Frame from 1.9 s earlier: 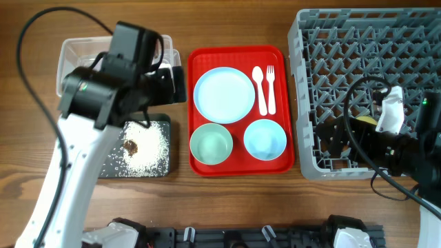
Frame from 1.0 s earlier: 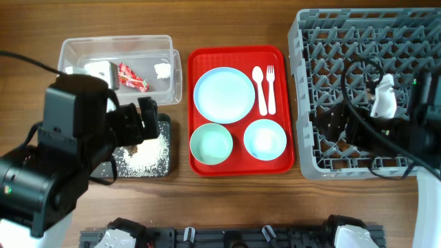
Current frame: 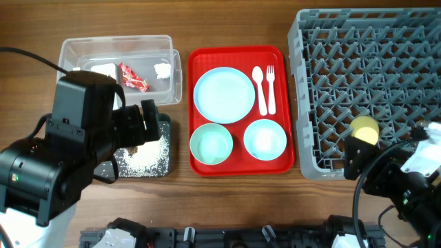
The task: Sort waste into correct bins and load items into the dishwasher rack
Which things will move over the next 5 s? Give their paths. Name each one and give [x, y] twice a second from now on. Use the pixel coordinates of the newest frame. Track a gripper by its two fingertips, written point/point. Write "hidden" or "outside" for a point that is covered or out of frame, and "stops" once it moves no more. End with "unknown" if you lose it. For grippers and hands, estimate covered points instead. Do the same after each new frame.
robot's left gripper: [109, 117]/[155, 111] [109, 117]/[155, 111] [104, 97]/[153, 92] [100, 98]/[143, 96] [102, 127]/[141, 126] [117, 129]/[151, 128] [121, 133]/[155, 131] stops
robot's right gripper: [346, 138]/[388, 149] [346, 138]/[388, 148] [346, 138]/[388, 148] [347, 138]/[388, 148] [347, 138]/[388, 148] [347, 138]/[388, 148] [347, 138]/[388, 148] [348, 136]/[387, 149] [317, 149]/[346, 160] [302, 147]/[332, 149] [263, 130]/[299, 130]

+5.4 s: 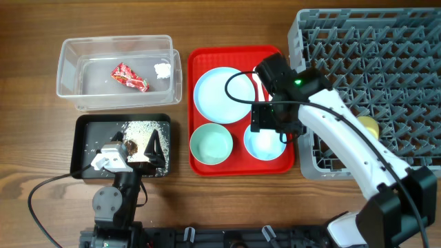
light blue bowl: [265, 140] [265, 140] [260, 140] [265, 132] [297, 111] [351, 89] [378, 61] [392, 41] [382, 55] [359, 63] [352, 66]
robot's right gripper: [257, 126]/[287, 128] [265, 137]/[289, 139] [277, 145]/[278, 146] [280, 137]/[281, 137] [328, 115]/[328, 115] [392, 92]/[392, 92] [404, 64]/[404, 64] [408, 41]/[408, 41] [393, 51]/[393, 51] [343, 48]/[359, 41] [254, 66]/[287, 60]

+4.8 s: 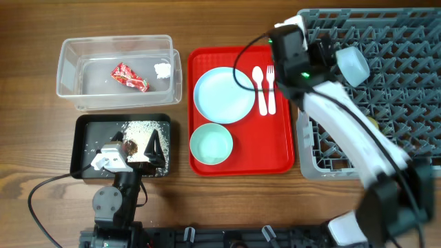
green bowl: [211, 143] [211, 143] [210, 144] hidden hidden [401, 34] [402, 45] [403, 56] [395, 62] [381, 64] [373, 65]
robot's right gripper: [290, 55]/[325, 44] [209, 130]/[240, 126] [224, 144]/[236, 143] [243, 131]/[243, 131] [344, 48]/[344, 48] [419, 39]/[419, 39] outside [419, 60]/[420, 60] [391, 51]/[395, 50] [362, 16]/[388, 19] [263, 26]/[290, 20]

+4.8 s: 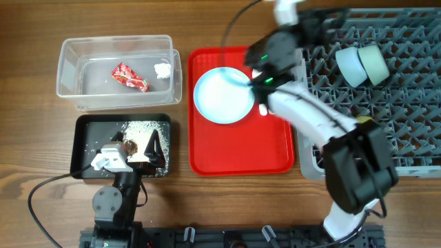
robot's right gripper: [307, 13]/[335, 10] [218, 55]/[249, 50] [222, 66]/[256, 55] [218, 87]/[222, 62] [217, 89]/[215, 65] [193, 83]/[181, 63] [180, 107]/[173, 75] [230, 99]/[268, 84] [236, 113]/[257, 119] [230, 111]/[250, 121] [244, 120]/[245, 120]

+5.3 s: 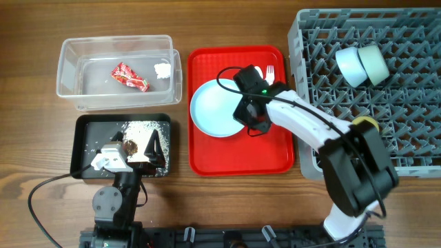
light blue bowl: [352, 66] [352, 66] hidden hidden hidden [352, 66] [350, 70] [347, 72] stops
light blue plate: [220, 108] [276, 63] [358, 42] [362, 48] [357, 43] [351, 39] [340, 39] [335, 37] stops
robot's right gripper: [248, 121]/[248, 121] [317, 77]/[318, 77] [390, 51]/[390, 51] [380, 53]/[380, 53] [375, 38]/[375, 38] [371, 24]/[371, 24] [351, 28]/[366, 19] [340, 21]/[374, 11] [242, 92]/[272, 80] [245, 96]/[268, 96] [252, 97]/[264, 98]

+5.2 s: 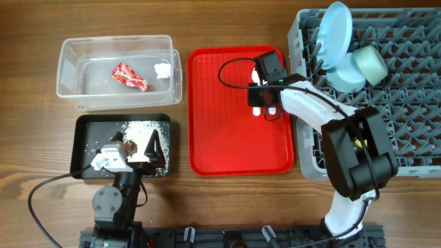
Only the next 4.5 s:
white plastic spoon: [256, 91] [259, 85] [261, 81] hidden [314, 93] hidden [315, 90] [315, 90] [315, 90] hidden
robot's right gripper: [254, 97]/[261, 97] [258, 101]/[261, 101] [276, 80]/[279, 79] [316, 82]/[320, 82] [296, 83]/[317, 81] [253, 82]/[272, 80] [257, 91]/[275, 90] [258, 83]/[269, 83] [269, 81]/[270, 81] [307, 68]/[309, 68]

